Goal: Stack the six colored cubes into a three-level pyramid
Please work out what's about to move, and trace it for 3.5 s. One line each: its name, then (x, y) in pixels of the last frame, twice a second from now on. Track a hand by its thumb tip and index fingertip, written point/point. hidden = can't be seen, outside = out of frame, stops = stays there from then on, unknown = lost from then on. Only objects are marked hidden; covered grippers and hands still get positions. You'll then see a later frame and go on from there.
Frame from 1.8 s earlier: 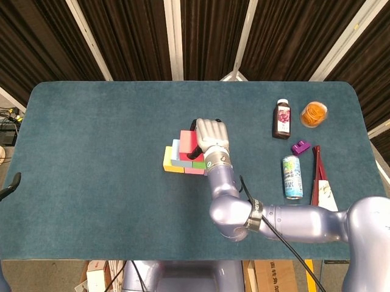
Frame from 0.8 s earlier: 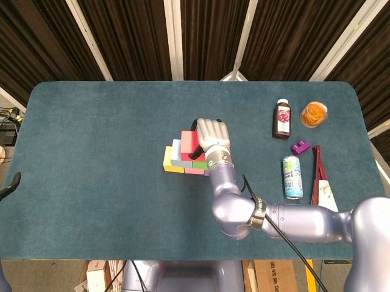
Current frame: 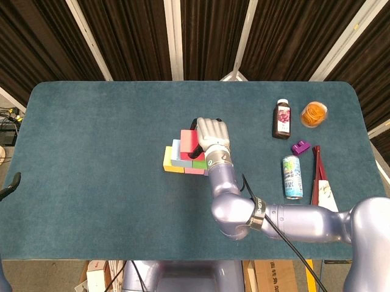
left robot hand: (19, 173)/(0, 142) (19, 173)/(0, 142) (18, 173)/(0, 142) (18, 173)/(0, 142) (18, 172)/(0, 142) (22, 174)/(0, 143) (25, 178)/(3, 146) (27, 185)/(7, 151)
right robot hand: (189, 155)/(192, 130) (188, 155)/(191, 130) (188, 155)/(191, 131) (188, 159)/(190, 130) (184, 158)/(187, 117) (210, 151)/(216, 102) (274, 145)/(291, 90) (321, 170)/(339, 121)

